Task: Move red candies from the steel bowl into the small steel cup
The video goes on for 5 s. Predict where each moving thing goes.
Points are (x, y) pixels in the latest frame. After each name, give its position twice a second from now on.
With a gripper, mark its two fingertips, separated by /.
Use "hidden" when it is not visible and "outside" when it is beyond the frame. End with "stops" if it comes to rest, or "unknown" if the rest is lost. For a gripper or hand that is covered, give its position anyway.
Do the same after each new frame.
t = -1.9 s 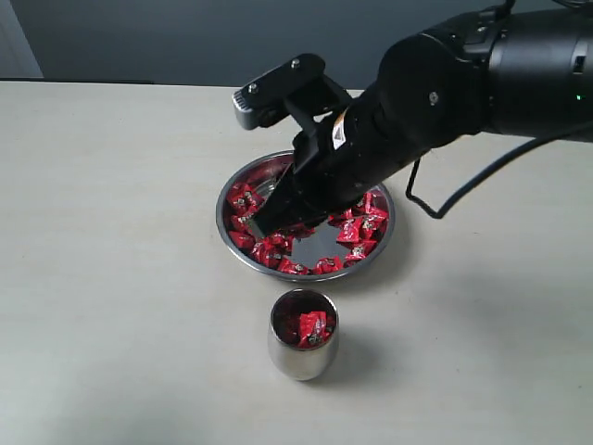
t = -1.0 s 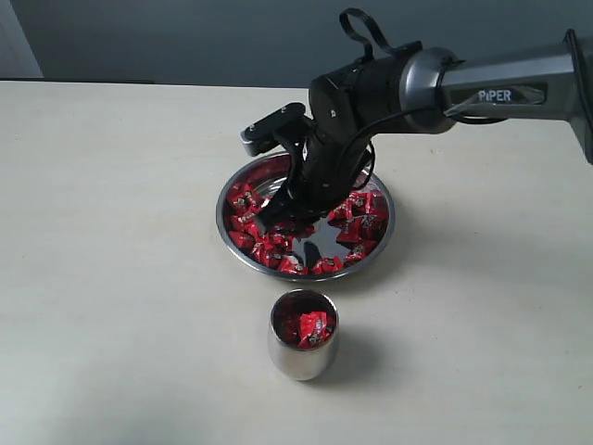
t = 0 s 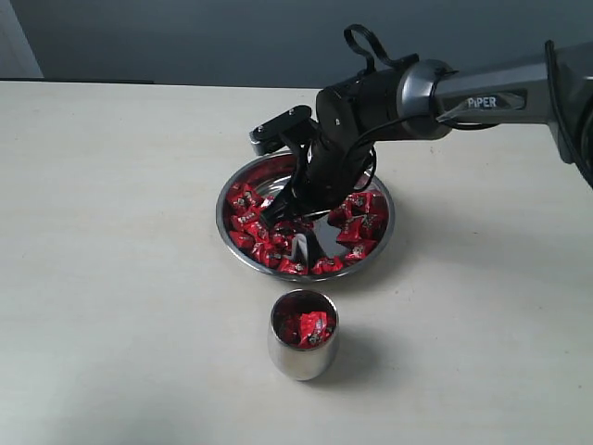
red wrapped candy: (299, 226) (298, 228) (307, 291) (296, 329) (288, 324) stops
red wrapped candy: (282, 222) hidden (282, 220) (282, 220) (282, 220) (282, 220) (282, 222) (282, 224) (264, 184) (241, 134) (224, 82)
robot's right gripper: (302, 221)/(302, 221) (299, 208)/(299, 208) (316, 303)/(317, 302) (295, 329)/(314, 310) (271, 216)/(296, 200) (274, 192)/(298, 183) (265, 215)/(294, 203) (281, 216)/(282, 216) (282, 187)/(282, 187) (245, 190)/(245, 190) (225, 74)/(226, 74)

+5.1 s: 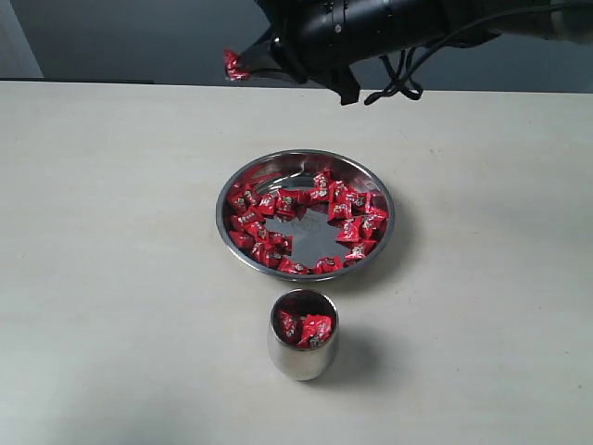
red wrapped candy: (235, 65) (288, 231) (315, 318) stops
red wrapped candy: (287, 204) (287, 204) (287, 204) (287, 204) (287, 204) (287, 207) (283, 210) (292, 201) (301, 236) (306, 288) (296, 318)
robot's right gripper: (237, 61)/(237, 61) (276, 219)/(276, 219) (302, 310)/(303, 309) (297, 279)/(318, 261) (272, 199)/(297, 183) (263, 203)/(292, 186) (281, 207)/(289, 202) (288, 201)/(288, 200) (264, 187)/(265, 187) (308, 301)/(308, 300) (283, 314)/(305, 297)

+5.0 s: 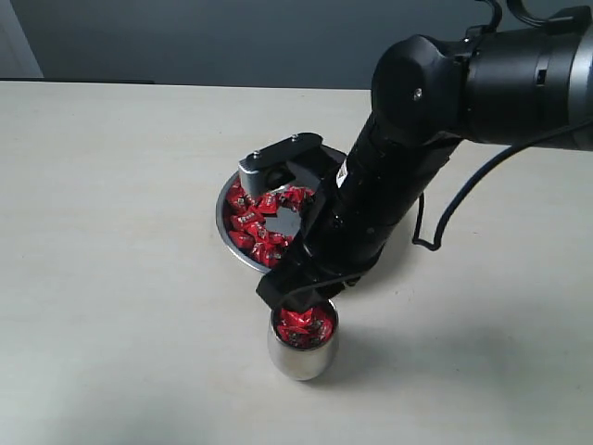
red wrapped candy: hidden (318, 195) hidden (318, 195) (317, 197) (317, 197) (317, 199) (315, 181) (281, 205) (297, 300) hidden
robot's right gripper: (283, 314)/(305, 297) (310, 172)/(333, 161) (312, 199)/(332, 190) (291, 179)/(310, 171) (313, 198)/(331, 190) (313, 199)/(331, 191) (320, 198)/(321, 198) (317, 187)/(317, 187) (268, 209)/(268, 209) (302, 300)/(303, 300) (300, 321)/(301, 321)

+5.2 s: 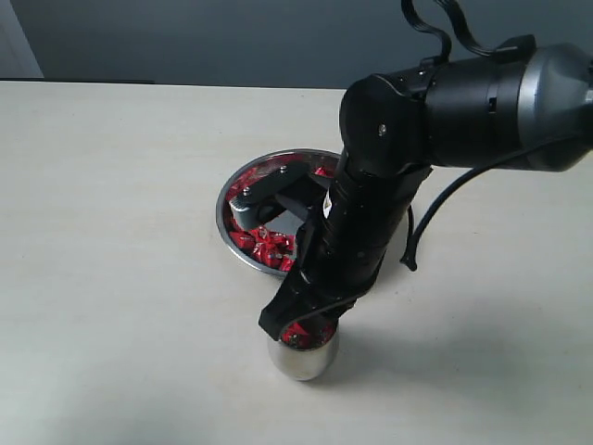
red wrapped candy: hidden hidden (333, 213) (333, 213) (333, 213) hidden (327, 205) (316, 208) (304, 254) (305, 295) (307, 321)
robot's right gripper: (296, 336)/(312, 321) (290, 287)/(308, 268) (326, 208)/(343, 197) (309, 208)/(336, 193) (311, 218)/(338, 204) (317, 228)/(338, 216) (323, 205)/(324, 204) (298, 224)/(300, 224) (287, 295)/(288, 295) (285, 310)/(286, 309) (289, 343)/(290, 342)

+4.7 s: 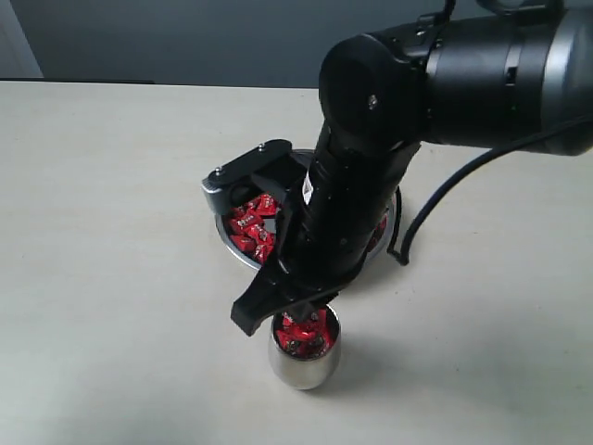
red wrapped candy: (306, 312) (309, 327) (310, 324) (309, 317) stops
red wrapped candy: hidden hidden hidden hidden (350, 229) (350, 229) (350, 229) (351, 230) (351, 231) (350, 226) (349, 212)
robot's right gripper: (285, 323)/(286, 322) (288, 344)/(292, 341) (284, 344)/(304, 323) (270, 284)/(292, 265) (226, 214)/(250, 199) (278, 173)/(300, 161) (275, 197)/(299, 183) (303, 195)/(335, 181) (338, 221)/(369, 209) (339, 226)/(358, 218) (345, 218)/(345, 218)

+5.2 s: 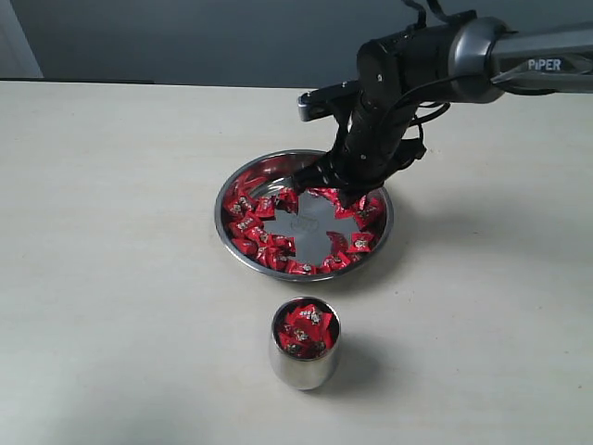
red wrapped candy: (348, 207) (332, 263) (316, 320) (312, 331) (310, 336) (309, 334) (304, 328) stops
robot's right gripper: (341, 204)/(341, 204) (295, 235)/(295, 235) (301, 313)/(301, 313) (298, 329)/(298, 329) (296, 333)/(296, 333) (286, 338)/(302, 326) (286, 318)/(307, 300) (274, 289)/(296, 272) (316, 164)/(335, 154) (377, 109)/(377, 109) (443, 97)/(443, 97)

